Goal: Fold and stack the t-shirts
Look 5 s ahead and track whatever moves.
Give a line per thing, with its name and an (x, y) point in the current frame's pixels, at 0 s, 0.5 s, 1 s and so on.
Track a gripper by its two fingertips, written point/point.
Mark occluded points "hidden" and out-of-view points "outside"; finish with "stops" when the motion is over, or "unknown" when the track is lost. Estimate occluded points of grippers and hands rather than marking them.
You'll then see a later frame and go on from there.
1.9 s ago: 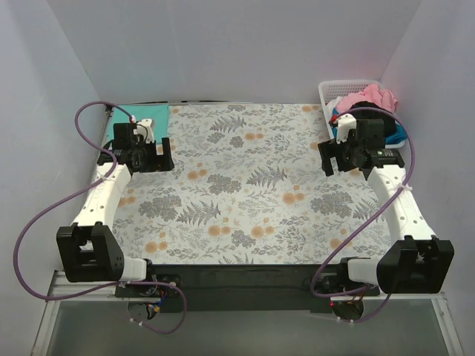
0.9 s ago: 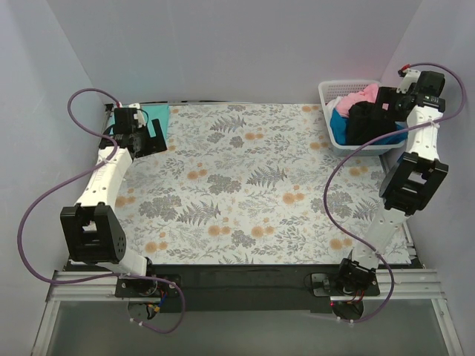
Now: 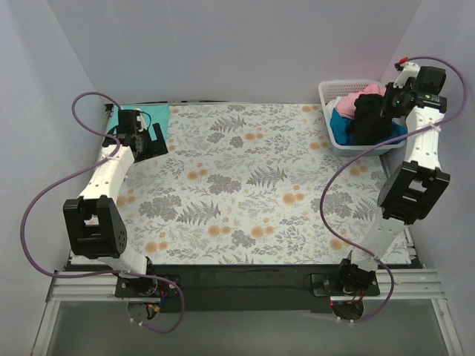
black t-shirt: (370, 121) (355, 93) (280, 111) (245, 186) (240, 205) (240, 203) (237, 198) (233, 199) (238, 205) (240, 208) (240, 208)
robot's left gripper: (139, 160)/(164, 152) (143, 154)/(168, 145) (143, 137)/(168, 128) (167, 168)/(188, 175) (186, 214)/(199, 224) (186, 214)/(189, 216) (179, 199)/(180, 199) (164, 198)/(174, 198) (161, 213)/(172, 217) (165, 212)/(173, 219) (167, 207)/(177, 217)
robot's right gripper: (376, 110)/(376, 110) (365, 61)/(365, 61) (297, 58)/(297, 58) (303, 173)/(318, 172) (286, 195)/(299, 185) (285, 172)/(299, 165) (292, 174)/(292, 174) (301, 200)/(301, 200) (304, 225)/(304, 225) (302, 190)/(308, 180) (296, 177)/(302, 172)

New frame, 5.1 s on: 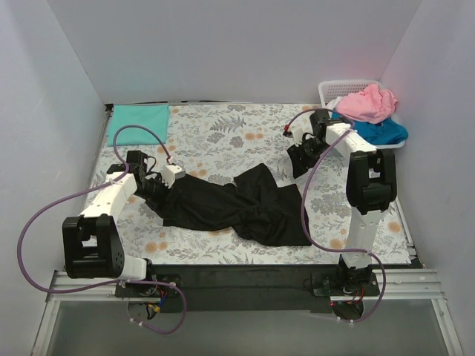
black t-shirt: (240, 208) (240, 208) (240, 208) (240, 208) (240, 208) (255, 181) (247, 157) (245, 168) (244, 180) (234, 215) (237, 212)
robot's left gripper: (167, 206)/(177, 217) (166, 205)/(177, 217) (166, 210)/(176, 224) (170, 221)/(171, 238) (173, 223)/(173, 228) (169, 181)/(170, 182) (158, 120)/(160, 121) (136, 119)/(137, 120) (122, 101)/(124, 102) (161, 155)/(162, 156) (168, 163)/(169, 164)
robot's right gripper: (294, 177)/(300, 172) (290, 187)/(296, 182) (291, 187)/(291, 187) (292, 189)/(292, 189) (294, 188)/(294, 188) (315, 137)/(315, 137) (347, 68)/(347, 68) (402, 55)/(402, 55) (404, 38)/(404, 38) (299, 125)/(299, 125) (294, 122)/(294, 122)

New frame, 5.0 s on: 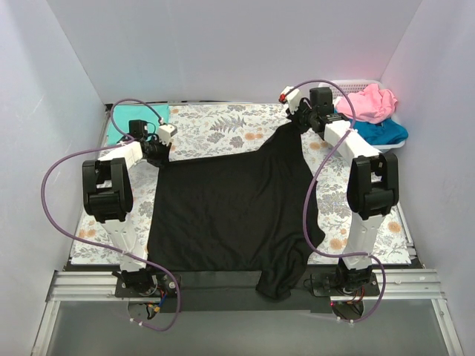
black t-shirt: (237, 212) (237, 209) (237, 215) (237, 220) stops
robot's left gripper: (168, 163)/(169, 164) (165, 154)/(167, 155) (165, 160)/(166, 161) (162, 173)/(163, 174) (161, 181)/(162, 183) (162, 185)/(162, 187) (161, 187)/(163, 189) (154, 168)/(160, 177) (156, 170)/(165, 177) (156, 172)/(163, 178) (158, 173)/(159, 173)
robot's right gripper: (294, 122)/(294, 122) (295, 119)/(295, 119) (301, 133)/(301, 133) (302, 159)/(302, 159) (298, 186)/(298, 186) (294, 197)/(294, 197) (294, 203)/(294, 203) (298, 185)/(304, 175) (302, 174)/(309, 164) (304, 178)/(309, 169) (308, 167)/(308, 167)

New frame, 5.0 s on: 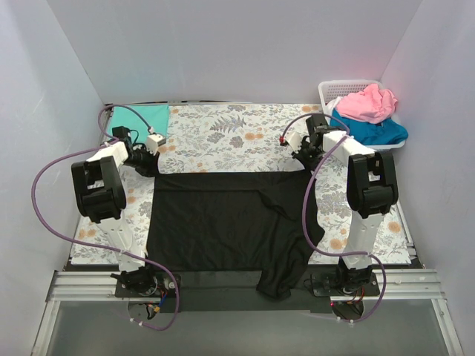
black t-shirt: (237, 224) (238, 212) stops
robot's left gripper: (159, 174)/(159, 175) (155, 164)/(161, 167) (214, 170)/(221, 182) (251, 185)/(257, 199) (262, 184)/(267, 197) (265, 186)/(267, 190) (266, 187)/(267, 190) (266, 187)/(267, 190) (267, 188)/(267, 189) (267, 189)/(267, 191) (265, 196)/(266, 197)
robot's right gripper: (308, 169)/(308, 169) (303, 157)/(310, 147) (292, 181)/(297, 176) (296, 192)/(303, 190) (292, 198)/(300, 198) (294, 201)/(296, 201) (294, 199)/(296, 199) (294, 196)/(296, 196) (294, 200)/(294, 200) (296, 194)/(296, 194) (299, 199)/(299, 199)

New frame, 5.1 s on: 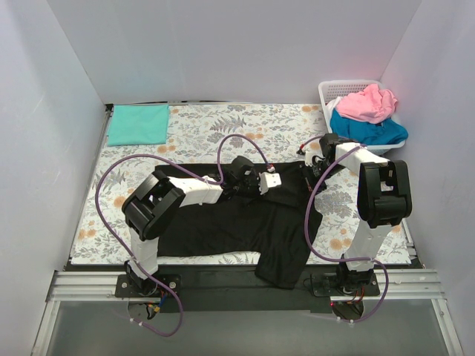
robot's left gripper: (264, 197)/(264, 201) (197, 163)/(201, 171) (168, 176)/(171, 182) (166, 176)/(168, 181) (165, 179)/(166, 183) (163, 178)/(164, 179) (163, 186)/(164, 187) (162, 186)/(162, 187) (159, 174)/(162, 181) (161, 160)/(167, 165) (160, 166)/(166, 170)
robot's right gripper: (299, 200)/(299, 200) (299, 201)/(299, 201) (299, 203)/(299, 203) (299, 202)/(299, 202) (300, 203)/(300, 203) (300, 203)/(300, 203) (301, 204)/(301, 204) (303, 205)/(303, 205) (299, 194)/(305, 193) (301, 174)/(305, 173) (303, 179)/(308, 178)

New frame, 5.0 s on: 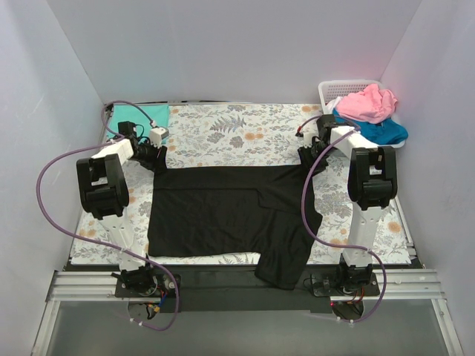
black t-shirt: (238, 215) (241, 202) (243, 191) stops
robot's left gripper: (159, 166)/(166, 170) (161, 165)/(161, 165) (161, 151)/(165, 153) (162, 164)/(169, 170) (169, 210)/(174, 218) (173, 217)/(178, 226) (169, 229)/(172, 238) (169, 228)/(171, 235) (169, 228)/(171, 236) (169, 234)/(169, 235) (168, 211)/(169, 212)
robot's right gripper: (303, 179)/(308, 178) (305, 173)/(310, 171) (301, 153)/(310, 150) (309, 170)/(319, 157) (310, 231)/(311, 216) (309, 228)/(310, 216) (309, 225)/(309, 221) (309, 232)/(309, 224) (309, 231)/(309, 226) (309, 229)/(309, 229) (309, 214)/(309, 214)

